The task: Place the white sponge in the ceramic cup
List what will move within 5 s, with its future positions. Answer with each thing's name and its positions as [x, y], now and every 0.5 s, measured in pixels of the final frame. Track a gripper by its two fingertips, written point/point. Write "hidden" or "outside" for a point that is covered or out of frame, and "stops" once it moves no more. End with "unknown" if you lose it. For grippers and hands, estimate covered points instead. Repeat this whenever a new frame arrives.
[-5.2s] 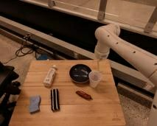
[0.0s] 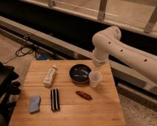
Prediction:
robot's right gripper: [96, 72]/[95, 70] [99, 74]/[95, 65] [95, 78]/[85, 63] [76, 83]/[66, 69] [68, 81]/[62, 73] [66, 85]/[56, 71] [65, 87]/[52, 72] [51, 92]/[34, 80] [38, 95]/[20, 85] [39, 100]/[21, 89] [39, 101]/[22, 91]

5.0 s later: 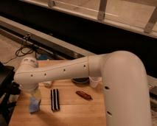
pale blue-gray sponge: [35, 104] [34, 104] [34, 104] [34, 105] [33, 105] [33, 105] [33, 105] [32, 105] stops
robot's right gripper: [39, 101]/[22, 91] [38, 102]/[21, 92] [38, 103]/[21, 92] [37, 103]/[21, 92] [37, 103]/[20, 92] [36, 103]/[20, 92] [36, 103]/[20, 93] [38, 105]/[23, 95] [40, 109]/[24, 101] [38, 110]/[25, 104] [36, 109]/[28, 105]

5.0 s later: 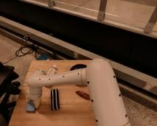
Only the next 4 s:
pale blue-gray sponge: [31, 105] [31, 102] [30, 100] [30, 97] [29, 95] [28, 92] [28, 90] [27, 88] [27, 86]
robot's right gripper: [36, 109]/[28, 105] [34, 106]/[29, 103] [32, 101]/[27, 98] [31, 98]/[26, 95] [32, 96]/[27, 93] [34, 94]/[28, 91] [35, 92]/[30, 89] [33, 90]/[28, 88] [33, 89]/[27, 86]

